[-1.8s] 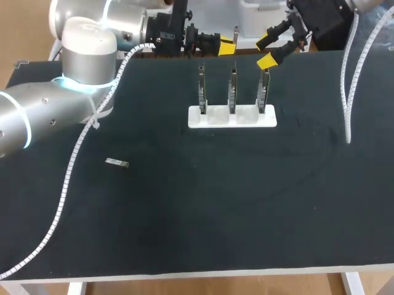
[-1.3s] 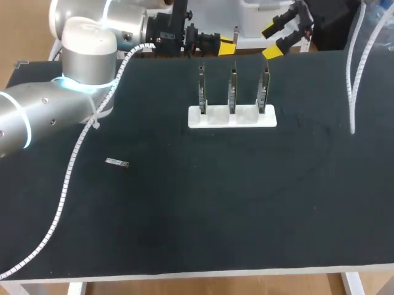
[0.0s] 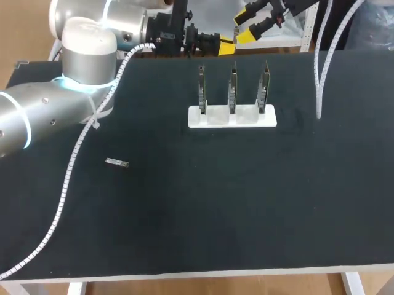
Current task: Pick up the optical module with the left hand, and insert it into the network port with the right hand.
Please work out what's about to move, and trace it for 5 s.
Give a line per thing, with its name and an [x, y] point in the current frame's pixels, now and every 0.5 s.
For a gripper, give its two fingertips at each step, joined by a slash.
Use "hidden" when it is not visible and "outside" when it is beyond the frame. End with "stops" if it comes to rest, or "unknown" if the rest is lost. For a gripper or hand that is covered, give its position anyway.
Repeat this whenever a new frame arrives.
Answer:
robot's left gripper: [234, 46]/[234, 48] [234, 46]/[234, 48] [234, 46]/[234, 48] [234, 46]/[234, 48] [234, 46]/[234, 48] [234, 46]/[234, 49] [234, 46]/[234, 49] [233, 40]/[234, 55] [224, 36]/[226, 55] [215, 38]/[217, 57] [208, 45]/[209, 64]
robot's right gripper: [238, 40]/[236, 23] [237, 38]/[234, 21] [239, 40]/[234, 23] [237, 42]/[233, 25] [237, 42]/[232, 25] [235, 36]/[234, 32] stops

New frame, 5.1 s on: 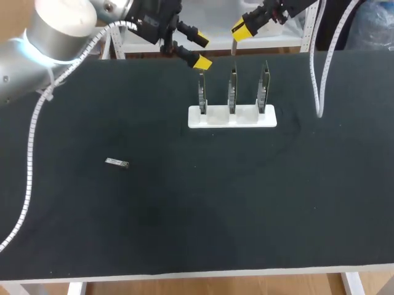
small silver optical module: [235, 44] [235, 44] [236, 45] [237, 45] [239, 45] [239, 47] [238, 52] [236, 57] [236, 58] stops
robot's left gripper: [207, 45]/[209, 64] [205, 46]/[207, 66] [206, 48]/[208, 67] [208, 50]/[210, 69] [213, 51]/[215, 70] stops
robot's right gripper: [234, 37]/[234, 34] [235, 37]/[234, 34] [235, 37]/[234, 34] [237, 37]/[236, 34] [240, 37]/[239, 34] [241, 39]/[240, 37] [237, 44]/[236, 41] [236, 50]/[235, 47] stops

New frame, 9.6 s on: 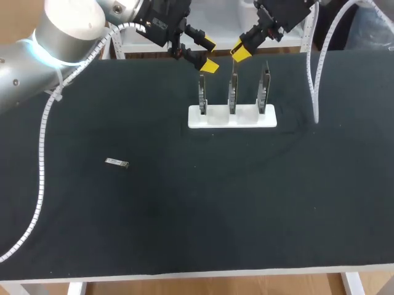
robot's right gripper: [234, 57]/[233, 55] [236, 59]/[232, 52] [236, 54]/[232, 46] [236, 46]/[233, 37] [235, 39]/[235, 38] [233, 42]/[233, 42] [231, 48]/[231, 48] [230, 48]/[230, 48] [230, 50]/[230, 50] [231, 53]/[231, 53] [231, 56]/[231, 56]

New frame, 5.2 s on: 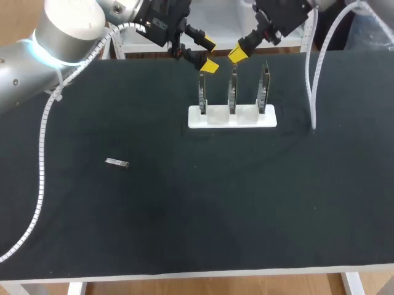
robot's right gripper: [231, 59]/[231, 59] [231, 63]/[231, 63] [232, 65]/[232, 65] [233, 65]/[233, 65] [233, 66]/[233, 65] [232, 64]/[232, 64] [236, 50]/[236, 50] [268, 37]/[268, 37] [291, 42]/[291, 42] [298, 49]/[298, 49] [295, 55]/[295, 55]

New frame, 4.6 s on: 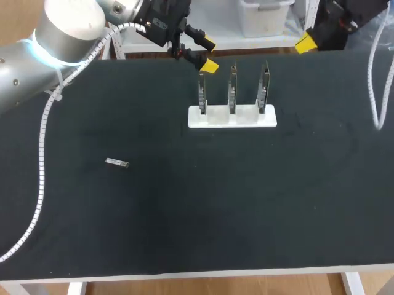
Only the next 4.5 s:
robot's left gripper: [214, 49]/[215, 68] [214, 49]/[215, 68] [214, 49]/[215, 68] [214, 49]/[215, 68] [214, 50]/[213, 72] [191, 42]/[188, 63] [166, 72]/[155, 91] [154, 100]/[142, 120] [154, 91]/[146, 113] [153, 92]/[145, 115]
robot's right gripper: [297, 49]/[297, 49] [294, 57]/[294, 56] [292, 58]/[292, 58] [293, 62]/[290, 54] [295, 66]/[289, 50] stops

